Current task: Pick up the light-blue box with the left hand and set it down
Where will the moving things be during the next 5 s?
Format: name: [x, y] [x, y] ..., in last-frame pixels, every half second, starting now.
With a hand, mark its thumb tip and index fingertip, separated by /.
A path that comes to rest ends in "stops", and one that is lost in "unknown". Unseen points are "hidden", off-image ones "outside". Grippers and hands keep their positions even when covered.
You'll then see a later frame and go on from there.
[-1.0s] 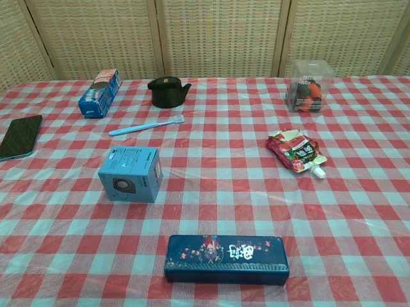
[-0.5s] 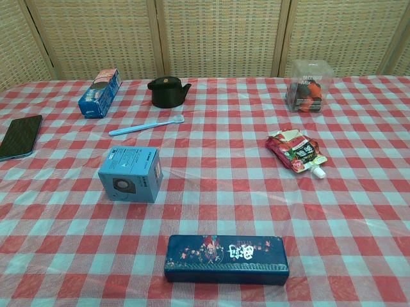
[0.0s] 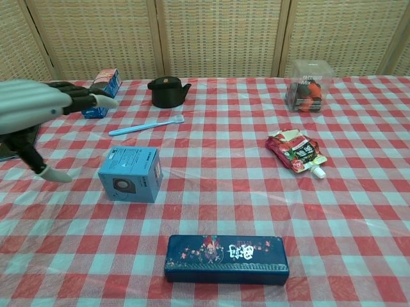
light-blue speaker box: [131, 174] [131, 174] [130, 171] [141, 159] [176, 143] [171, 165] [151, 181] [143, 185] stops
five-fingered robot hand: [70, 180]/[118, 105] [135, 186]/[179, 126] [146, 185]/[179, 135] [157, 168]/[163, 137] [184, 136]/[184, 110] [172, 156]/[179, 123] [142, 168]/[164, 105] [113, 174]/[151, 101] [125, 192]/[169, 131] [142, 201]/[180, 141] [146, 203]/[179, 148]

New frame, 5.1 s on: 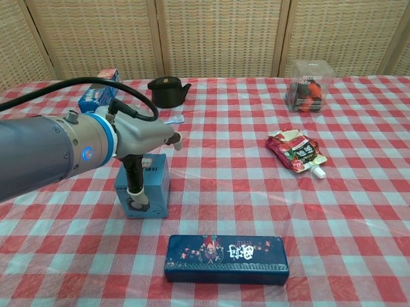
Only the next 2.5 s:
light-blue speaker box: [143, 185] [152, 176] [192, 132] [179, 143] [173, 171] [165, 177]
five-fingered robot hand: [147, 203]/[178, 149] [156, 190]/[171, 150] [189, 136]/[190, 101] [171, 148]/[175, 116] [160, 161]/[165, 112] [145, 142]/[149, 71]

